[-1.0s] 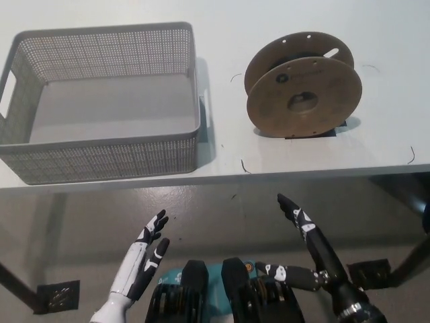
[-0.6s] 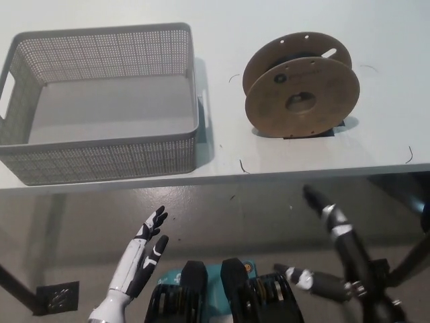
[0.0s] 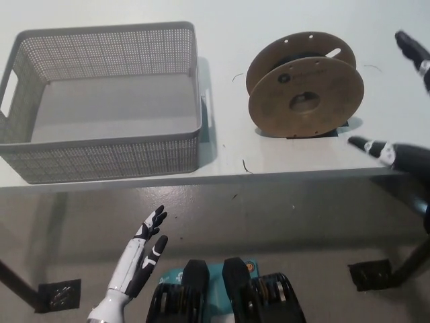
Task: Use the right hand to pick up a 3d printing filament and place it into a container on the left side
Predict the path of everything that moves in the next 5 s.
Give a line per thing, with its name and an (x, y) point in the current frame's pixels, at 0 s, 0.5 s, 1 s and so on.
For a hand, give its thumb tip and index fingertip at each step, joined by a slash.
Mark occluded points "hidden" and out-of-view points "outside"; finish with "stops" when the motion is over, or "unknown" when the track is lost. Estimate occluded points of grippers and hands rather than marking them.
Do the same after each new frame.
brown cardboard filament spool: (303, 85) (303, 85) (303, 85) (303, 85) (303, 85) (303, 85) (297, 82) (290, 73) (297, 62) (302, 72) (262, 41)
left robot hand: (165, 238)/(162, 207) (165, 238)/(162, 208) (163, 240)/(161, 209) (165, 240)/(163, 211) (167, 246)/(166, 217) (169, 247)/(168, 218) (171, 243)/(170, 215) (171, 241)/(171, 213) (171, 239)/(172, 211) (172, 242)/(172, 215) (174, 244)/(175, 216)
right robot hand: (350, 140)/(399, 34) (363, 75)/(396, 0) (353, 46)/(359, 0) (321, 51)/(306, 0) (304, 69)/(273, 12) (315, 86)/(293, 32) (306, 88)/(294, 39) (291, 75)/(296, 39) (304, 60)/(320, 45) (320, 68)/(322, 76) (285, 36)/(286, 48)

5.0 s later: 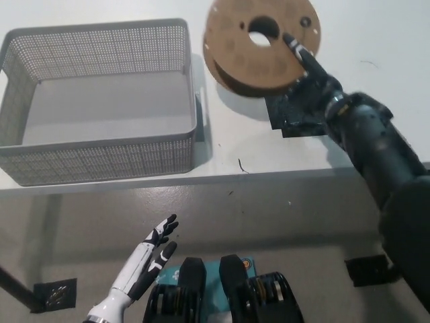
brown cardboard filament spool: (262, 41) (206, 0) (146, 43) (110, 84) (133, 99) (132, 95) (133, 99) stops
left robot hand: (174, 244)/(175, 216) (173, 244)/(174, 216) (175, 244)/(176, 216) (179, 244)/(180, 217) (180, 244)/(181, 216) (180, 245)/(181, 218) (180, 247)/(181, 221) (180, 247)/(181, 222) (182, 245)/(183, 219) stops
right robot hand: (285, 36)/(286, 48) (227, 0)/(232, 0) (158, 26)/(176, 29) (117, 41)/(139, 29) outside outside outside (299, 141)/(331, 34) (273, 257)/(300, 145) (269, 287)/(290, 205) (267, 283)/(288, 210)

